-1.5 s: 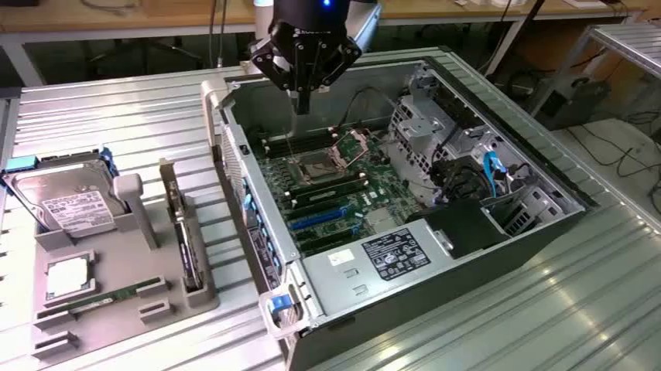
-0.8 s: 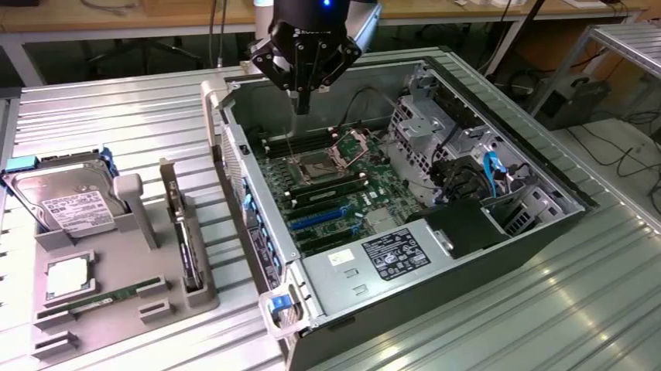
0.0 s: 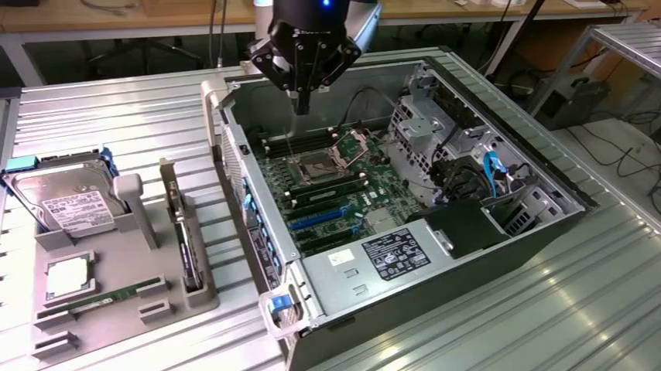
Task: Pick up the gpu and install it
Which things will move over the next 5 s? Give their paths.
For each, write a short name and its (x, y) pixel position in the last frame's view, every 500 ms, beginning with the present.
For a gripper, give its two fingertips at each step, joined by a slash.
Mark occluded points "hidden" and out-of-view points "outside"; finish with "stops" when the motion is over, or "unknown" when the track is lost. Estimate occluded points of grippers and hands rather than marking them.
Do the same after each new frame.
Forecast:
gripper: (301, 110)/(301, 110) (296, 116)/(295, 116) (284, 124)/(284, 124) (272, 131)/(272, 131) (258, 138)/(257, 138) (241, 146)/(241, 146) (224, 155)/(223, 155) (205, 167)/(204, 167) (186, 180)/(186, 180) (172, 191)/(171, 191) (171, 191)/(171, 191)

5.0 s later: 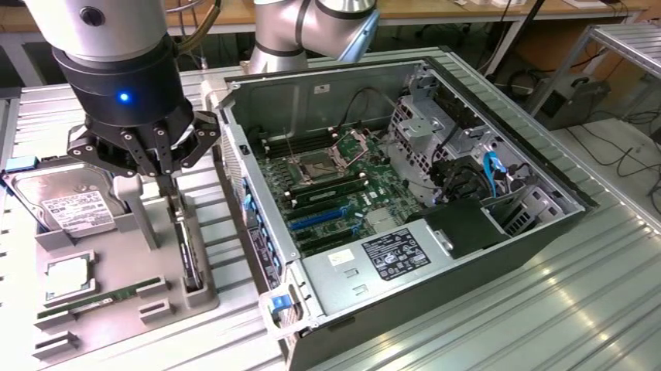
gripper: (171, 191)/(171, 191) (171, 191)/(171, 191) (172, 191)/(170, 192) (184, 190)/(158, 195) (186, 199)/(162, 204) (187, 204)/(164, 209) (189, 209)/(166, 214) (190, 215)/(168, 219) (191, 219)/(169, 224) (192, 224)/(170, 228) (192, 228)/(171, 233)

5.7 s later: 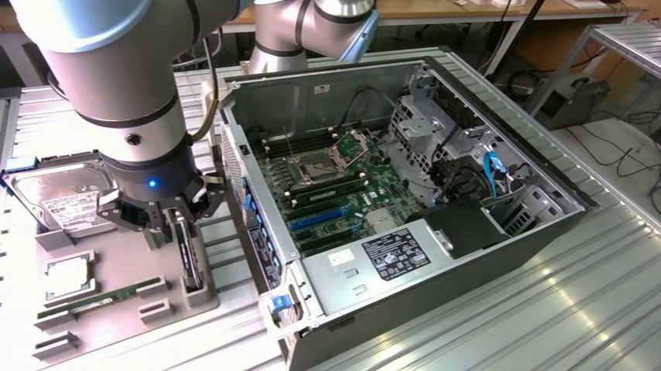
graphics card with black fan: (184, 238) (184, 238) (184, 238) (184, 238) (183, 239) (182, 239) (182, 239) (183, 238) (182, 235) (179, 226) (177, 217)
gripper: (194, 233)/(173, 238) (195, 236)/(174, 241) (195, 237)/(174, 241) (195, 236)/(174, 241) (194, 238)/(174, 242) (192, 238)/(177, 242) (191, 238)/(178, 242) (190, 238)/(178, 241) (189, 233)/(176, 237) (186, 224)/(173, 228) (184, 213)/(170, 217)

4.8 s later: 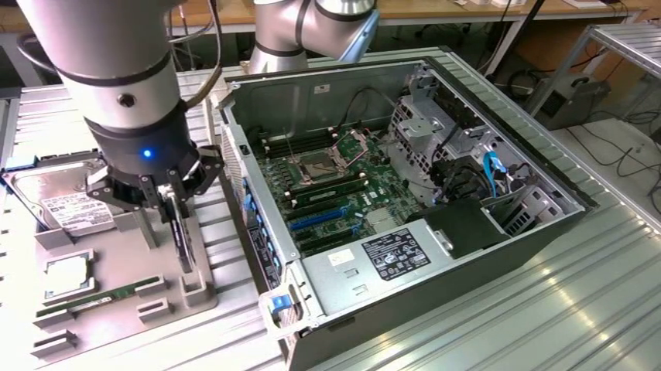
graphics card with black fan: (178, 221) (176, 212) (175, 203) (176, 190) (186, 174) (211, 156) (242, 143) (275, 134) (296, 131) (314, 131) (331, 130)
gripper: (185, 217)/(171, 221) (183, 206)/(169, 210) (182, 196)/(167, 200) (183, 185)/(167, 189) (191, 172)/(174, 177) (213, 152)/(195, 156) (246, 132)/(229, 136) (276, 125)/(260, 128) (303, 120)/(288, 123) (322, 119)/(308, 122) (341, 121)/(327, 123)

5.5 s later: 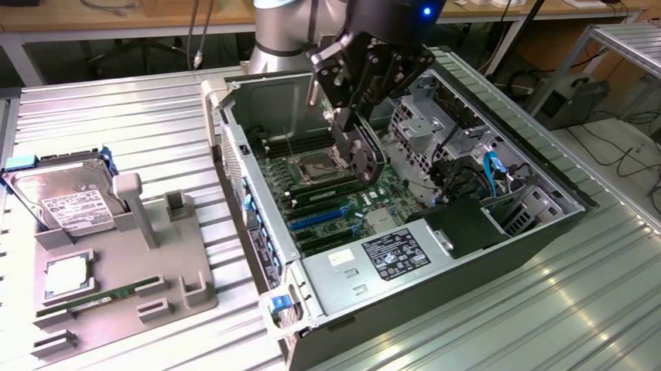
graphics card with black fan: (349, 130) (362, 130) (376, 130) (379, 130) (379, 130) (379, 130) (378, 130) (376, 131) (374, 131) stops
gripper: (357, 123)/(345, 126) (371, 124)/(360, 127) (385, 125)/(374, 128) (388, 126)/(377, 128) (388, 126)/(377, 128) (388, 126)/(377, 128) (388, 126)/(377, 129) (386, 126)/(376, 130) (385, 126)/(376, 131) stops

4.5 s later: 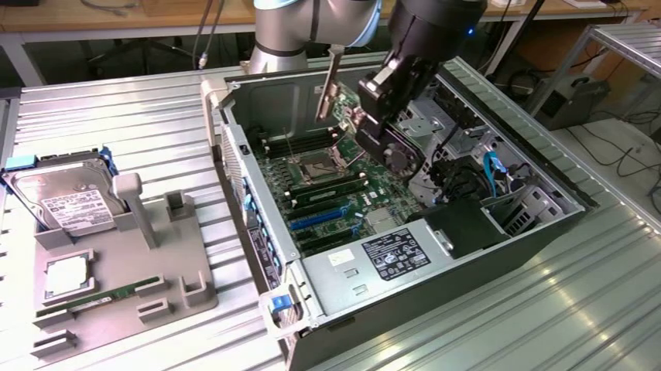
graphics card with black fan: (373, 132) (370, 133) (368, 134) (365, 137) (362, 140) (361, 142) (360, 145) (358, 147) stops
gripper: (383, 127)/(375, 133) (381, 128)/(374, 135) (379, 131)/(373, 138) (377, 134)/(372, 142) (375, 137)/(372, 145) (374, 139)/(372, 148) (373, 142)/(372, 151) (372, 144)/(372, 153) stops

